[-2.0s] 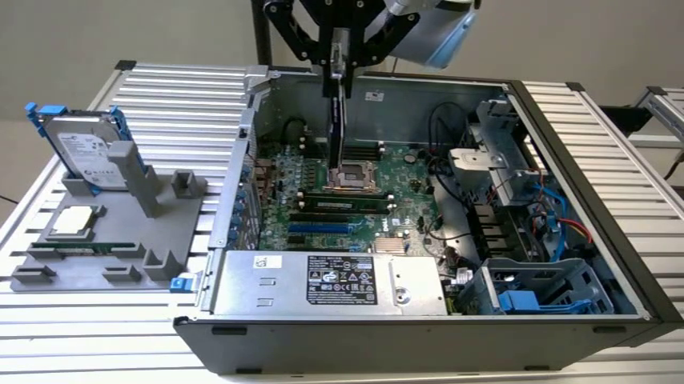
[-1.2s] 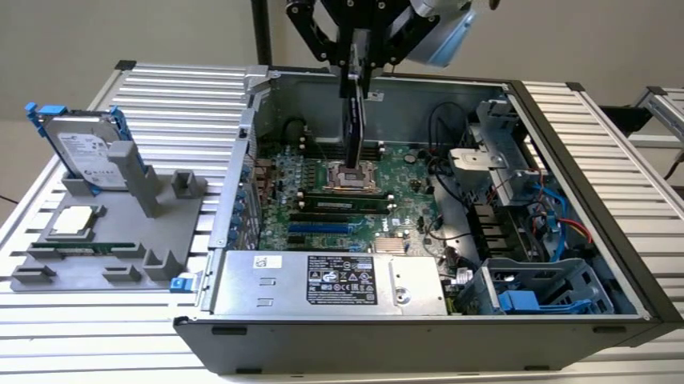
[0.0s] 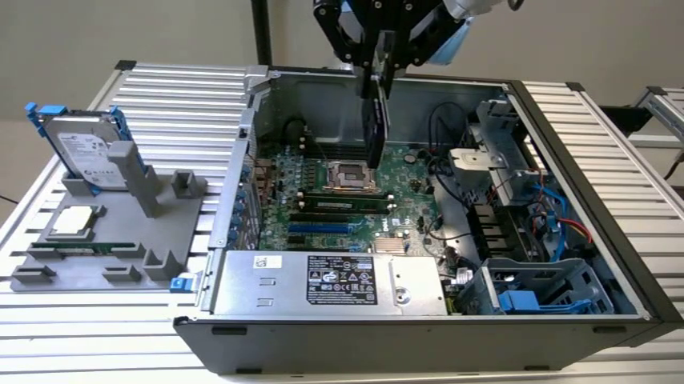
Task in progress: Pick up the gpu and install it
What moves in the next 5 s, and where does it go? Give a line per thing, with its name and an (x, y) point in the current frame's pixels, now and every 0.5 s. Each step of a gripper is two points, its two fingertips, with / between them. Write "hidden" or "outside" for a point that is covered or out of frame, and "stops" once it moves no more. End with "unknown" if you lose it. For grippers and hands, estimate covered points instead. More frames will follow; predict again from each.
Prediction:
graphics card: (374, 111) (383, 112) (388, 112) stops
gripper: (368, 98)/(379, 98) (376, 99)/(388, 99) (381, 99)/(392, 99) stops

